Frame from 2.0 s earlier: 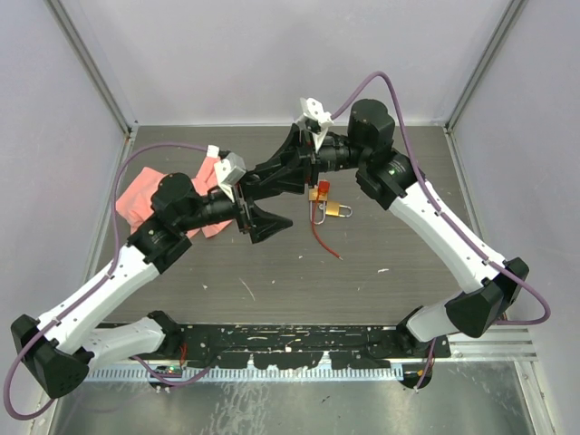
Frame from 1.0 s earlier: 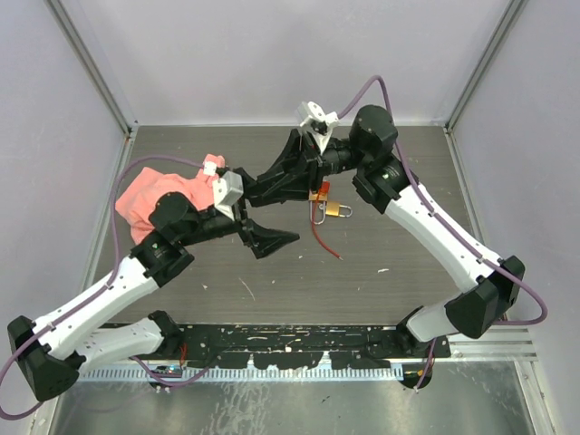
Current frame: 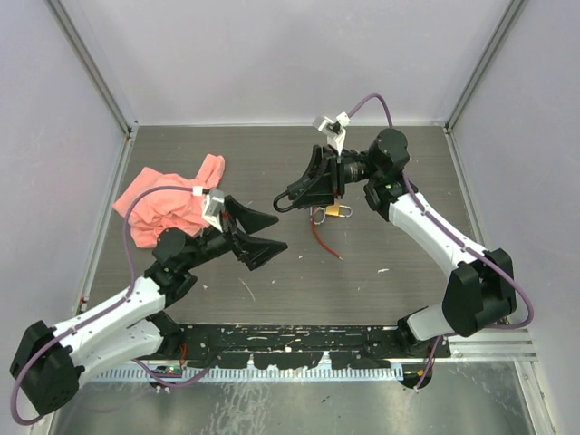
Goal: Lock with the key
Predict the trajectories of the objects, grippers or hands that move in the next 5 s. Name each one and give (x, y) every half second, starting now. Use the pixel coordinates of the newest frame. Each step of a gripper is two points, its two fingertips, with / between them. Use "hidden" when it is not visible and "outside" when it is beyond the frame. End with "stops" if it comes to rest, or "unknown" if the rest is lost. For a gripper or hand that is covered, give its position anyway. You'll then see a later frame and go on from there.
black padlock: (293, 196) (295, 196) (298, 197) (299, 197) (296, 198) (300, 194) (300, 197) (285, 212) (275, 227) stops
black-headed keys: hidden hidden hidden hidden hidden hidden hidden (298, 214) (304, 228) (300, 222) (302, 229)
robot's left gripper: (279, 220)/(287, 244) (263, 201)/(275, 229) (279, 201)/(288, 218) (288, 207)/(289, 209) (278, 204)/(283, 213) (274, 202)/(284, 215) (289, 200)/(290, 203) (272, 215)/(273, 215) (262, 227)/(262, 228) (264, 226)/(265, 227) (261, 222)/(262, 223)
robot's right gripper: (293, 202)/(289, 196) (300, 206)/(295, 199) (299, 207)/(295, 200) (299, 206)/(295, 199) (298, 205)/(294, 198) (300, 201)/(297, 194) (296, 205)/(293, 199) (309, 197)/(304, 181) (306, 216)/(301, 197) (296, 220)/(293, 209) (295, 214)/(295, 214)

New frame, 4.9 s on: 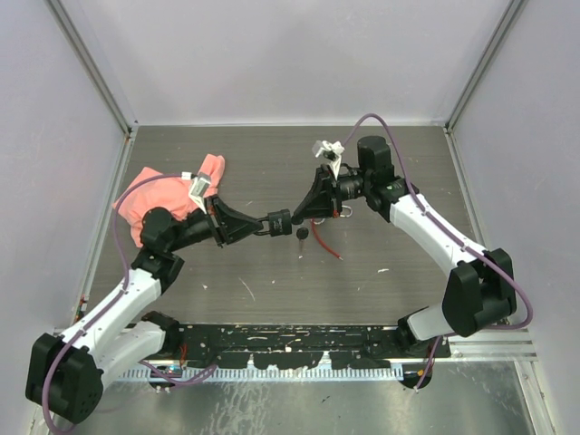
black padlock: (275, 224) (266, 220) (257, 225) (257, 214) stops
black-headed keys: (301, 231) (307, 216) (311, 205) (283, 204) (286, 210) stops
small brass padlock: (338, 210) (338, 210) (338, 210) (338, 210) (338, 210) (338, 210) (338, 210) (345, 208) (354, 205) (364, 203) (365, 203)
robot's left gripper: (262, 223)/(262, 224) (248, 214)/(248, 215) (249, 225)/(250, 225) (250, 214)/(252, 213) (235, 206)/(252, 198) (214, 198)/(236, 198) (214, 225)/(232, 226) (216, 233)/(233, 231) stops
robot's right gripper: (295, 215)/(295, 214) (311, 193)/(311, 193) (307, 197)/(308, 197) (285, 194)/(286, 194) (280, 189)/(293, 185) (319, 191)/(332, 174) (336, 214)/(349, 201) (331, 216)/(345, 202) (337, 212)/(347, 202) (358, 206)/(370, 195) (347, 198)/(359, 188)

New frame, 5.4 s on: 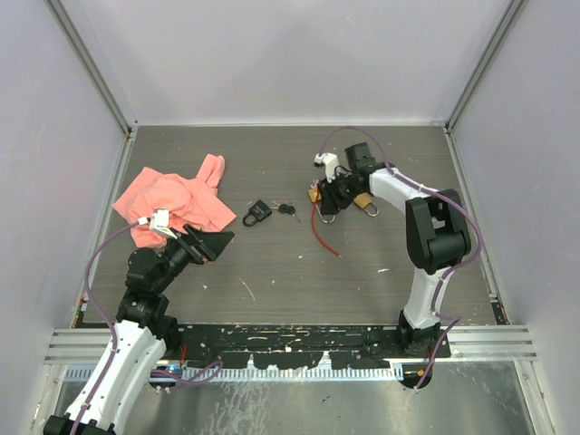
long-shackle brass padlock: (322, 203) (320, 205) (323, 206) (328, 215) (328, 229) (333, 237) (337, 245) (336, 251) (325, 254) (317, 255) (316, 254)
red cable lock: (321, 217) (321, 219) (326, 221) (321, 223) (308, 223) (309, 227) (310, 231) (310, 233) (307, 229) stops
small silver keys: (314, 184) (304, 188) (300, 192) (304, 208) (303, 228) (304, 234) (305, 239) (304, 244) (297, 249) (294, 252) hidden
robot's left gripper: (217, 235)/(232, 232) (216, 234)/(231, 232) (220, 234)/(234, 234) (228, 228)/(241, 239) (251, 234)/(266, 257) (255, 235)/(272, 262) (239, 236)/(258, 260) (248, 244)/(265, 269) (279, 255)/(286, 290) (300, 244)/(305, 269) (307, 253)/(309, 259)
robot's right gripper: (324, 213)/(330, 207) (322, 217)/(325, 214) (332, 217)/(333, 216) (329, 207)/(329, 207) (315, 205)/(316, 205) (347, 266)/(349, 246) (345, 260)/(347, 246) (342, 255)/(343, 254) (325, 256)/(325, 255) (320, 255)/(320, 254) (318, 256)/(318, 255)

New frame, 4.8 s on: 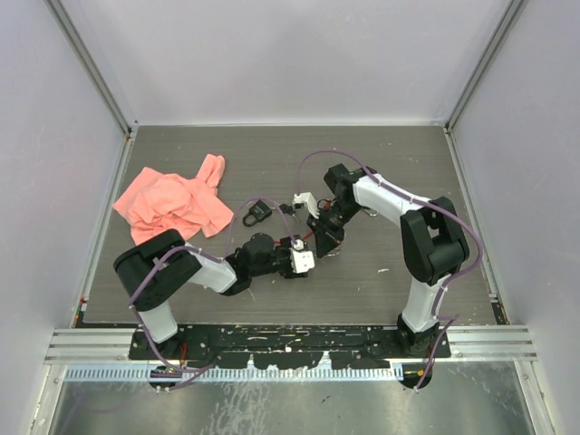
long-shackle brass padlock: (316, 255) (310, 254) (295, 256) (292, 253) (287, 252) (291, 241) (293, 240) (292, 239) (291, 238) (292, 239) (304, 252)
small silver keys: hidden hidden (270, 277) (259, 273) hidden (260, 264) hidden hidden hidden (268, 249) hidden
robot's left gripper: (307, 244)/(311, 264) (303, 254)/(304, 258) (285, 259)/(286, 264) (282, 256)/(283, 260) (275, 256)/(276, 261) (279, 247)/(280, 252) (282, 247)/(283, 251) (282, 247)/(283, 252) (282, 248)/(283, 252) (267, 224)/(281, 254) (294, 256)/(300, 284)
robot's right gripper: (318, 256)/(319, 255) (316, 253)/(317, 247) (318, 235)/(310, 201) (309, 252)/(300, 225) (327, 217)/(331, 190) (309, 247)/(304, 221) (301, 243)/(299, 237) (300, 238)/(300, 236) (301, 239)/(300, 237) (306, 232)/(305, 230) (315, 257)/(314, 255)

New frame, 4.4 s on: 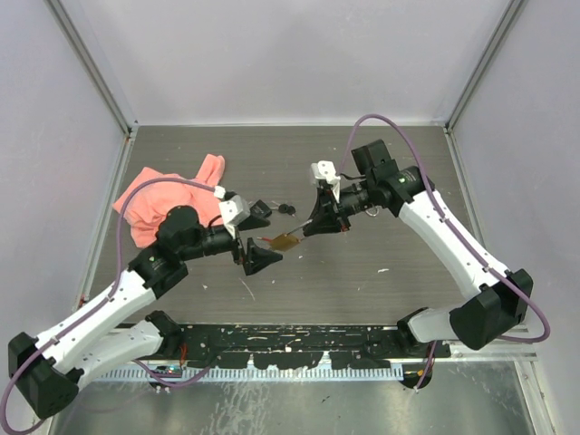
long-shackle brass padlock: (291, 237) (302, 250) (310, 259) (310, 260) (311, 262) (310, 266) (309, 270) stops
small silver keys: (268, 249) hidden hidden (299, 284) (298, 287) (297, 288) (296, 288) stops
robot's left gripper: (271, 224)/(283, 256) (290, 257)/(297, 286) (305, 262)/(308, 273) (312, 266)/(313, 270) (310, 266)/(312, 273) (306, 273)/(308, 278) (304, 273)/(305, 278) stops
robot's right gripper: (304, 232)/(303, 230) (315, 258)/(314, 256) (314, 258)/(314, 256) (315, 261)/(315, 259) (315, 261)/(314, 259) (317, 266)/(316, 248) (328, 267)/(323, 237) (327, 263)/(324, 247) (325, 266)/(324, 264) (320, 265)/(320, 264) (316, 271)/(315, 269)

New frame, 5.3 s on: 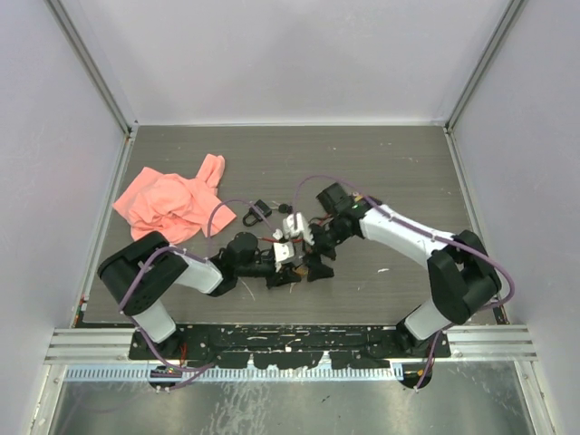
long-shackle brass padlock: (304, 267) (280, 234) (261, 186) (282, 181) (288, 180) (286, 179) (270, 166) (244, 177) (232, 210) (226, 236) (222, 254)
small silver keys: (292, 286) (276, 260) (270, 211) (290, 208) (297, 210) (295, 211) (291, 222) (295, 228) (301, 240) (302, 256) (304, 267)
robot's left gripper: (299, 273)/(300, 278) (281, 247)/(283, 250) (270, 195)/(272, 195) (292, 190)/(294, 190) (298, 188)/(299, 188) (295, 186)/(297, 187) (274, 176)/(275, 175) (249, 179)/(251, 177) (231, 254)/(235, 252) (207, 257)/(232, 245) (203, 246)/(228, 239)
robot's right gripper: (309, 278)/(304, 251) (315, 230)/(317, 204) (301, 221)/(302, 205) (293, 217)/(295, 206) (294, 209)/(294, 208) (292, 209)/(292, 209) (284, 219)/(284, 219) (292, 219)/(292, 219) (299, 262)/(299, 261) (307, 247)/(312, 223) (328, 234)/(321, 220)

